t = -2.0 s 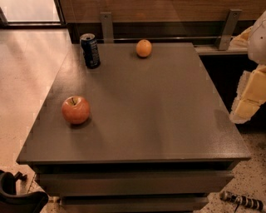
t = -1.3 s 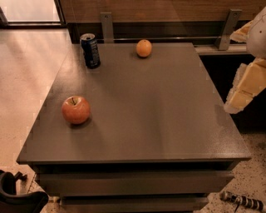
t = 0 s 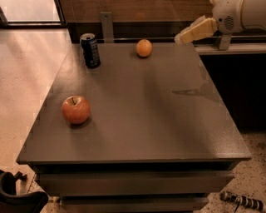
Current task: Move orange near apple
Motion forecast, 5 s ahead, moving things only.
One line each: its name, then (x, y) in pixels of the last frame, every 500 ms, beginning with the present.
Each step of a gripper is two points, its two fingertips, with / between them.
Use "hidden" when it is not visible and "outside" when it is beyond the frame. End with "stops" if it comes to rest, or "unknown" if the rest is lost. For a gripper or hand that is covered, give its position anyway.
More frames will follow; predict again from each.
orange: (144, 49) (144, 49) (144, 49) (144, 49) (144, 49) (144, 49) (144, 49) (144, 49) (144, 49) (142, 48) (137, 49)
robot gripper: (177, 40)/(209, 0) (168, 42)/(200, 3) (162, 40)/(197, 7) (159, 44)/(192, 20) (156, 49)/(187, 27) (149, 52)/(176, 32) (141, 52)/(167, 32) (135, 53)/(161, 35) (130, 55)/(155, 38) (128, 54)/(145, 42) (130, 52)/(138, 44)

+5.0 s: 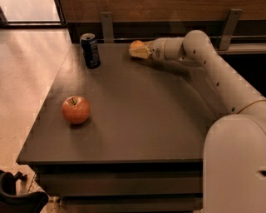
orange: (137, 49) (136, 49) (138, 47) (148, 43) (154, 43) (151, 57) (146, 72) (133, 83) (117, 96) (114, 108) (113, 112)
robot gripper: (130, 52)/(138, 44) (129, 51)/(137, 44) (130, 50)/(138, 43) (140, 47)/(148, 38) (145, 47)/(153, 38) (143, 62)/(151, 50) (137, 78)/(146, 64) (123, 91)/(133, 75) (107, 104)/(117, 87) (104, 116)/(114, 98) (103, 121)/(114, 103)

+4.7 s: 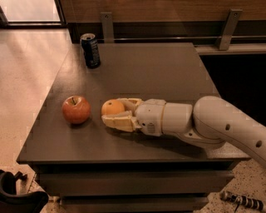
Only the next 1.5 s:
robot gripper: (103, 120)/(113, 102) (104, 122)/(114, 104) (104, 123)/(115, 104) (102, 126)/(114, 106)

